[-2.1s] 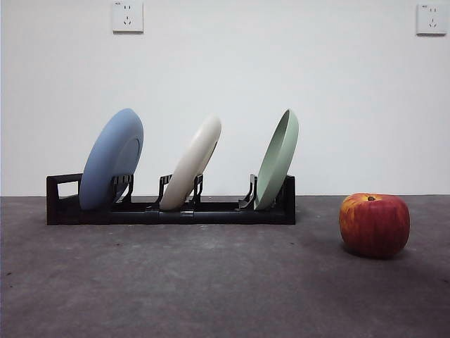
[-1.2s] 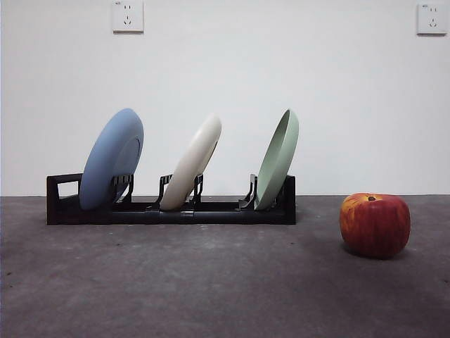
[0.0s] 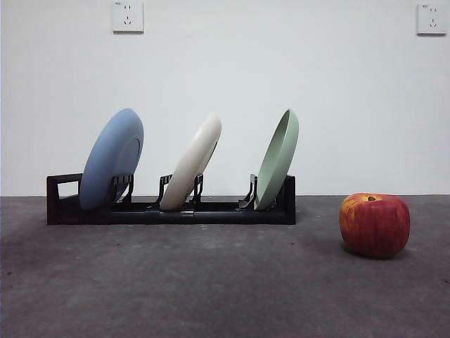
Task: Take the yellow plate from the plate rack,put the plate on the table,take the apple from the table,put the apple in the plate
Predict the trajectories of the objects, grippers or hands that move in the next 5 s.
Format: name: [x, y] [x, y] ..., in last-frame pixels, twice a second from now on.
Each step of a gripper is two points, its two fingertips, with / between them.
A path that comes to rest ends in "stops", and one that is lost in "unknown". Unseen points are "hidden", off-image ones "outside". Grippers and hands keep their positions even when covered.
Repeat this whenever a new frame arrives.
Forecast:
cream plate: [191, 163] [191, 163] [191, 163] [191, 163] [191, 163] [191, 163] [190, 156] [184, 76] [173, 45] [173, 173] [186, 246]
left gripper: outside outside outside [193, 113]/[234, 101] [193, 133]/[230, 127] [203, 137]/[222, 138] [201, 127]/[214, 130] [190, 33]/[202, 37] [188, 8]/[192, 17] [186, 166]/[187, 181] [191, 254]/[191, 274]

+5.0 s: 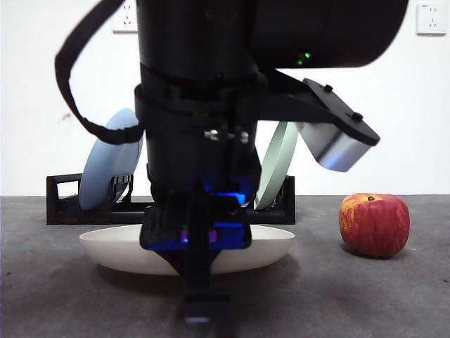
cream plate: [187, 249] [191, 263] stops
red apple: [375, 225] [375, 225] [375, 225] [375, 225] [375, 225] [361, 191] [285, 149] [213, 196] [209, 231] stops
left gripper: [191, 257]/[191, 277] [193, 271]/[204, 320] outside outside outside outside outside outside outside outside outside
right gripper: outside outside [396, 48]/[449, 67] [347, 153]/[409, 167] [342, 219]/[407, 223] [331, 192]/[390, 188] [255, 148]/[314, 149] [179, 197]/[243, 192] [174, 235]/[239, 223] [176, 241]/[242, 226] [171, 247]/[246, 231]

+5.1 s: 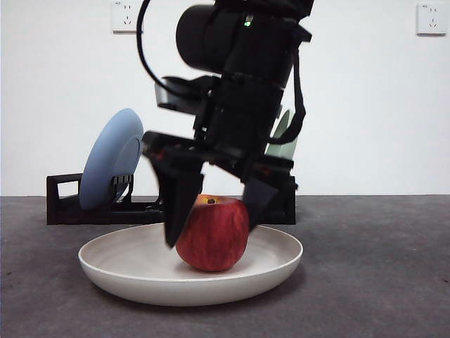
right gripper: [170, 248]/[247, 232] [181, 177]/[260, 184] [215, 85]/[292, 111] outside outside outside outside outside outside outside outside

